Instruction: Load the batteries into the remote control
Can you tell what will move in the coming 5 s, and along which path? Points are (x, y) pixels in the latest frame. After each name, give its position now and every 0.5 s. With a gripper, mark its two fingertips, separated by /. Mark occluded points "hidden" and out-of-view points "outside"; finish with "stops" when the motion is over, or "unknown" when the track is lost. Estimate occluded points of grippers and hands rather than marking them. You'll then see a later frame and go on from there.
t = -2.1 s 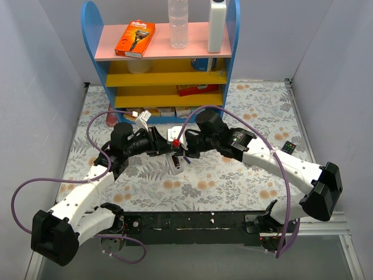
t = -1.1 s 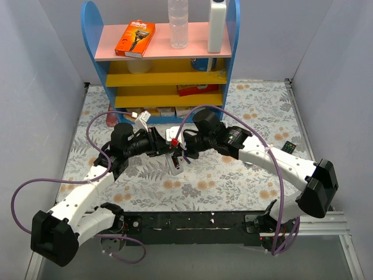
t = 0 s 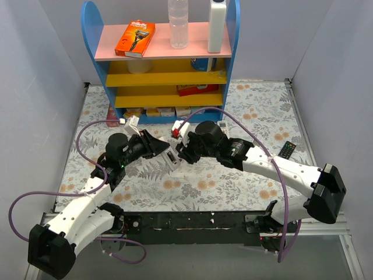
white remote control: (168, 153) (162, 158) (157, 161) (160, 164) (150, 165) (143, 162) (139, 160) stops
black battery: hidden hidden (173, 162) (171, 165) (171, 165) (171, 165) (171, 165) (169, 166) (169, 168) (169, 168) (171, 170)
robot's left gripper: (166, 144)/(169, 143) (160, 152)/(163, 151) (155, 153)/(159, 152) (158, 158)/(162, 158) (145, 157)/(150, 155) (139, 150)/(143, 149) (135, 150)/(139, 149) stops
robot's right gripper: (178, 155)/(181, 148) (190, 158)/(200, 153) (192, 163)/(204, 159) (195, 165)/(207, 161) (185, 164)/(197, 159) (170, 162)/(175, 159) (168, 163)/(171, 160) (167, 162)/(169, 160) (165, 166)/(169, 163) (167, 167)/(173, 164) (169, 167)/(170, 166)

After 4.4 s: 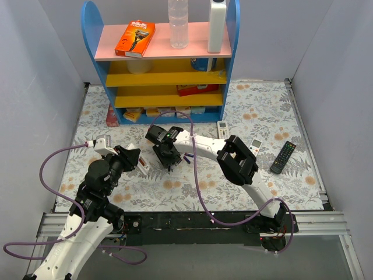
white remote control: (139, 160) (139, 160) (141, 160) (151, 156) (159, 153) (166, 150) (167, 148) (167, 147) (166, 148) stops
black battery: (169, 168) (171, 170) (171, 171) hidden (178, 146) (172, 143) (170, 144) (168, 146) (168, 149) (167, 151) (168, 154)
robot's left gripper: (134, 149)/(138, 148) (135, 149)/(139, 148) (137, 149)/(141, 149) (149, 146)/(152, 146) (157, 142)/(160, 141) (163, 137)/(165, 136) (164, 134)/(165, 134) (165, 134)/(166, 134) (163, 136)/(165, 135) (163, 138)/(165, 137) (164, 139)/(166, 139)
robot's right gripper: (167, 167)/(172, 163) (169, 167)/(171, 166) (169, 167)/(169, 167) (174, 149)/(174, 149) (176, 143)/(176, 143) (170, 139)/(170, 139) (169, 140)/(169, 140) (167, 143)/(167, 143) (167, 143)/(167, 143) (166, 146)/(166, 146) (166, 147)/(167, 146)

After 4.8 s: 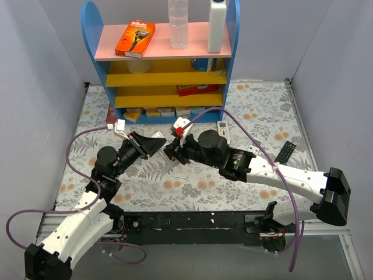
white remote control: (166, 150) (166, 150) (166, 151) (166, 151) (167, 152) (168, 152) (168, 146) (169, 148) (172, 151) stops
black battery: (168, 153) (169, 154) (169, 154) (170, 155) (170, 156) (172, 156) (171, 151) (173, 153) (175, 157) stops
robot's left gripper: (164, 139)/(166, 139) (165, 140)/(166, 139) (165, 140)/(167, 139) (165, 141)/(167, 140) (167, 141)/(168, 140) (167, 141)/(169, 140) (167, 135)/(169, 134) (170, 137)/(172, 136) (172, 140)/(174, 140) stops
robot's right gripper: (166, 147)/(166, 147) (166, 148)/(167, 146) (165, 149)/(168, 145) (167, 149)/(170, 145) (167, 152)/(173, 144) (168, 154)/(176, 142) (169, 162)/(173, 145) (176, 159)/(176, 149) (175, 156)/(175, 149) (174, 150)/(174, 146) (173, 151)/(173, 148)

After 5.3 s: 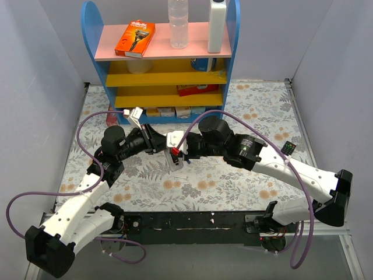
robot's right gripper: (174, 150)/(174, 145) (169, 153)/(170, 141) (168, 151)/(169, 143) (170, 149)/(171, 141) (172, 150)/(174, 142) (172, 150)/(174, 141) (175, 150)/(175, 145) (175, 149)/(175, 146) (174, 151)/(174, 149) (173, 152)/(173, 151) (171, 154)/(171, 154)

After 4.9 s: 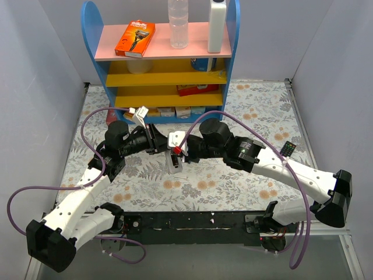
white remote control: (173, 155) (173, 154) (171, 154) (166, 161) (163, 164) (157, 166) (152, 168) stops
black battery: (175, 160) (174, 159) (173, 159) (168, 165) (165, 168) (160, 170) (155, 171) (153, 173) (153, 173) (154, 172) (155, 170)
black battery: hidden hidden hidden (178, 162) (178, 162) hidden hidden hidden hidden (163, 158) (158, 156)
robot's left gripper: (175, 144)/(177, 143) (174, 140)/(176, 141) (174, 143)/(176, 143) (165, 152)/(167, 152) (161, 154)/(164, 154) (154, 155)/(157, 155) (147, 159)/(150, 158) (146, 160)/(149, 159) (146, 161)/(149, 159) (147, 160)/(150, 158) (147, 157)/(150, 156)
robot's right gripper: (172, 154)/(172, 153) (172, 160)/(172, 160) (172, 162)/(172, 161) (179, 154)/(185, 141) (190, 156)/(199, 148) (183, 162)/(191, 155) (175, 164)/(185, 155) (174, 166)/(182, 158) (175, 166)/(183, 157) (180, 165)/(183, 161) (182, 166)/(185, 163)

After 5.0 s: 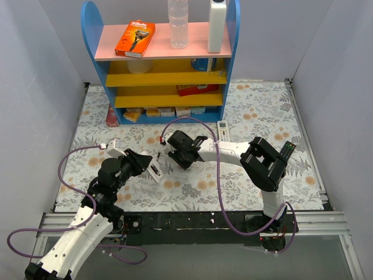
white remote control: (152, 167) (152, 167) (153, 166) (153, 163) (156, 159) (161, 157) (166, 155) (170, 156) (172, 157) stops
black battery: (155, 170) (155, 170) (156, 169) (157, 165) (159, 162) (164, 160) (169, 159) (173, 160) (174, 161) stops
robot's left gripper: (147, 157)/(150, 156) (148, 157)/(151, 156) (148, 156)/(151, 155) (147, 153)/(150, 151) (151, 150)/(154, 148) (158, 147)/(160, 146) (165, 145)/(167, 145) (170, 146)/(172, 146) (172, 147)/(174, 148) stops
robot's right gripper: (182, 166)/(185, 163) (183, 166)/(184, 164) (186, 166)/(186, 166) (189, 166)/(189, 166) (191, 169)/(191, 169) (192, 165)/(192, 165) (188, 162)/(188, 162) (183, 165)/(183, 165) (181, 168)/(181, 168) (179, 167)/(179, 167) (178, 167)/(178, 167)

